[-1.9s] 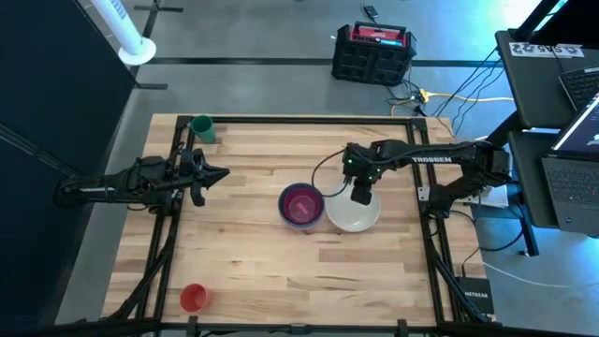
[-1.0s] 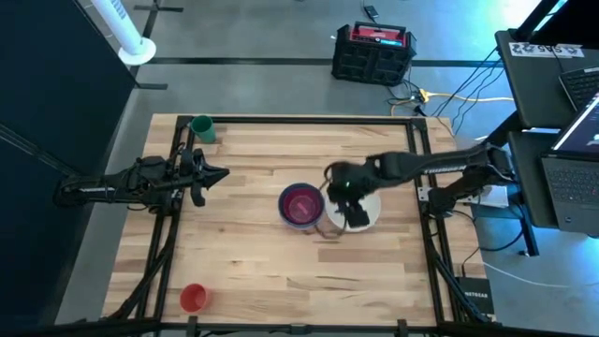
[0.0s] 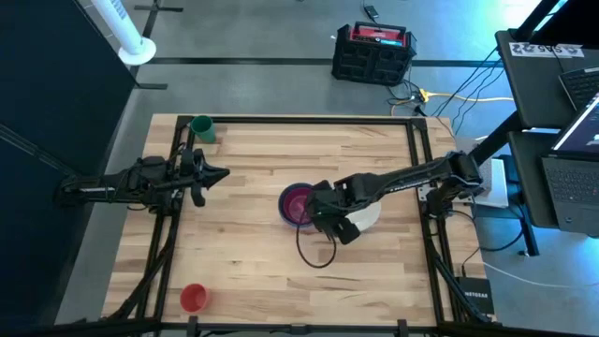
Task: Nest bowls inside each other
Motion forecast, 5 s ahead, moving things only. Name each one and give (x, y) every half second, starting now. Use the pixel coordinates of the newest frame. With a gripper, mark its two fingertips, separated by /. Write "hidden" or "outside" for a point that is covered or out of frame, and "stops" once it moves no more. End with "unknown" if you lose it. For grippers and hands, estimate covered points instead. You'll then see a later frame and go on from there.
blue bowl: (301, 206) (301, 206) (301, 205) (302, 203) (305, 199) (307, 188) (323, 171) (342, 175) (356, 192) (358, 200) (358, 204)
maroon bowl: (301, 205) (301, 205) (300, 204) (301, 202) (304, 199) (306, 188) (322, 171) (341, 175) (355, 192) (358, 200) (358, 203)
robot's right gripper: (328, 226)/(321, 214) (325, 229)/(317, 218) (322, 231)/(314, 220) (316, 223)/(314, 220) (315, 221)/(314, 220) (312, 210)/(312, 208) (325, 195)/(324, 194) (353, 199)/(353, 197) (361, 220)/(360, 219) (361, 228)/(361, 227) (361, 231)/(360, 225)

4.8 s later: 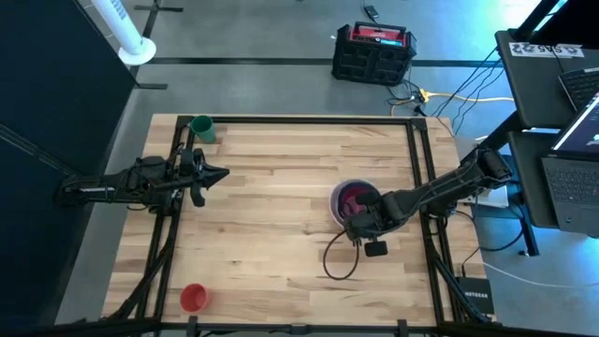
green cup: (203, 129) (203, 129) (203, 129) (203, 129) (203, 129) (203, 129) (203, 129) (203, 129) (203, 129) (206, 133) (212, 163)
robot's left gripper: (230, 172)/(230, 172) (230, 172)/(230, 172) (226, 160)/(226, 160) (206, 126)/(206, 126) (201, 122)/(207, 127) (202, 118)/(210, 124) (203, 118)/(210, 124) (205, 128)/(212, 134) (208, 136)/(211, 138) (215, 137)/(215, 137) (217, 168)/(217, 168)
robot's right gripper: (361, 230)/(361, 226) (358, 233)/(356, 224) (332, 210)/(332, 200) (323, 192)/(324, 183) (327, 188)/(327, 180) (328, 178)/(327, 170) (330, 178)/(329, 170) (332, 179)/(331, 170) (332, 178)/(331, 170) (332, 176)/(332, 168) (328, 185)/(329, 177)

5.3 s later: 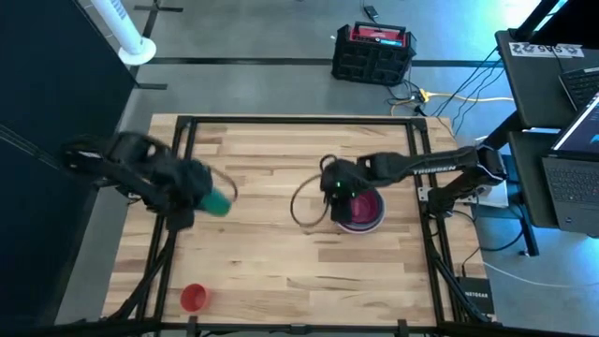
green cup: (214, 201) (205, 267) (190, 289) (188, 293) (189, 294) (190, 296) (191, 297) hidden hidden hidden hidden
robot's left gripper: (205, 210)/(205, 210) (191, 278)/(191, 278) (174, 300)/(174, 300) (175, 303)/(175, 303) (177, 306)/(177, 306) (180, 310)/(180, 310) (181, 312)/(181, 312) (184, 315)/(184, 316) (190, 315)/(187, 323) (191, 316)/(187, 327) (196, 318)/(192, 328)
robot's right gripper: (328, 203)/(328, 194) (336, 231)/(336, 222) (338, 238)/(338, 228) stops

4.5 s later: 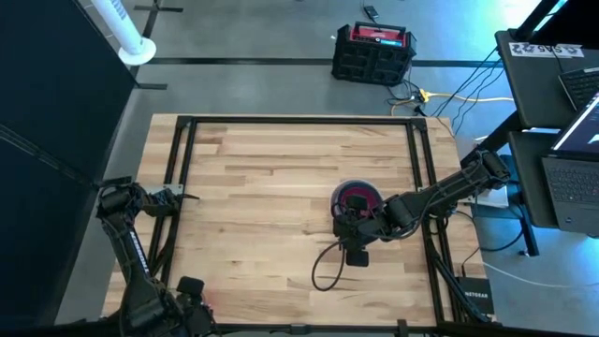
red cup: (198, 306) hidden hidden hidden hidden hidden hidden hidden hidden hidden (277, 198)
robot's left gripper: (191, 316)/(187, 327) (196, 318)/(192, 328) (208, 308)/(208, 309) (262, 240)/(262, 240) (279, 201)/(279, 201) (279, 204)/(279, 204) (276, 202)/(276, 207) (280, 200)/(279, 207) (287, 194)/(286, 201) (276, 210)/(276, 210) (268, 196)/(268, 196)
robot's right gripper: (339, 239)/(339, 229) (339, 238)/(339, 229) (340, 237)/(340, 227) (355, 229)/(357, 219) (365, 229)/(367, 220) (365, 228)/(368, 218) (366, 228)/(368, 218) (367, 226)/(370, 216) (369, 225)/(371, 216) (383, 216)/(383, 215) (393, 194)/(393, 194)

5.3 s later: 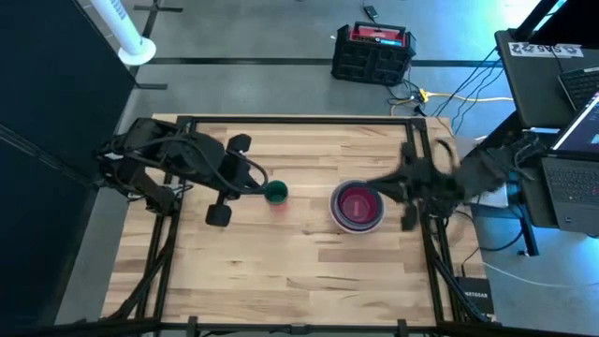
robot's left gripper: (264, 193)/(264, 193) (234, 179)/(234, 179) (221, 177)/(221, 177) (219, 181)/(219, 181) (223, 181)/(223, 181) (208, 192)/(208, 192) (220, 198)/(220, 198) (231, 191)/(231, 191) (232, 178)/(232, 178) stops
robot's right gripper: (365, 184)/(365, 184) (367, 154)/(367, 154) (390, 156)/(390, 156) (395, 163)/(395, 163) (387, 167)/(387, 167) (387, 167)/(387, 167) (387, 169)/(387, 169) (386, 170)/(386, 170) (385, 171)/(385, 171) (386, 171)/(386, 171) (375, 184)/(375, 184)

